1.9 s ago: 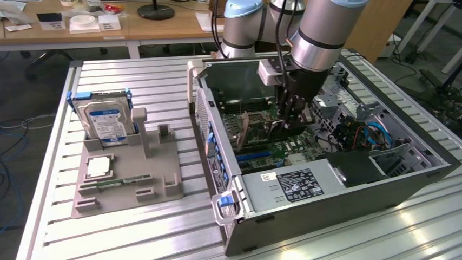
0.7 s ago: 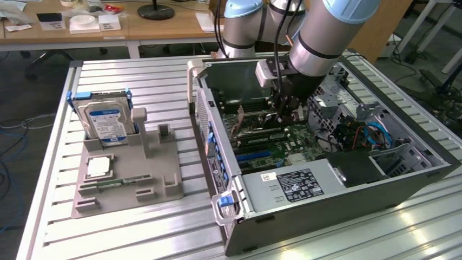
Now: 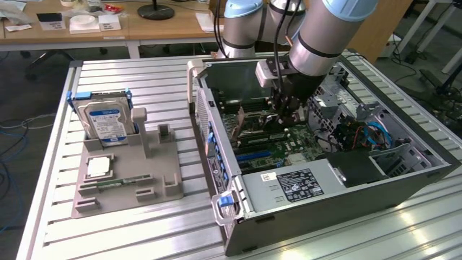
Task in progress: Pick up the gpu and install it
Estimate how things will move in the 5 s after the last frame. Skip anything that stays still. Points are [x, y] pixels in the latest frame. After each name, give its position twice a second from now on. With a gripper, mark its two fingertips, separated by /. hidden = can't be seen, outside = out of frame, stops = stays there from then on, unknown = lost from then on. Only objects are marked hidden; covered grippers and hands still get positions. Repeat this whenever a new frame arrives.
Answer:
gripper: [274, 119]/[277, 125] [274, 119]/[277, 125] [276, 122]/[278, 128] [276, 123]/[279, 129] [278, 126]/[281, 132] stops

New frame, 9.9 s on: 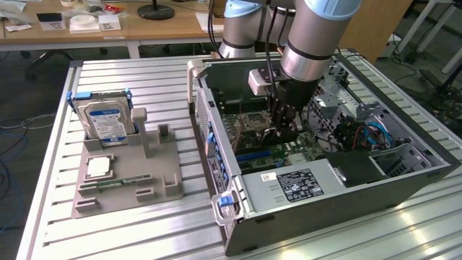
graphics card: [266, 137] [265, 138] [265, 138] [263, 138] [262, 139] [261, 139] [260, 140] [259, 140] [258, 140] stops
gripper: [272, 133]/[275, 139] [272, 133]/[275, 139] [272, 134]/[275, 140] [271, 134]/[273, 140] [269, 135]/[271, 140] [267, 135]/[270, 141] [267, 136]/[269, 142] [265, 136]/[268, 142] [265, 136]/[267, 142] [262, 137]/[265, 143] [259, 138]/[262, 144]

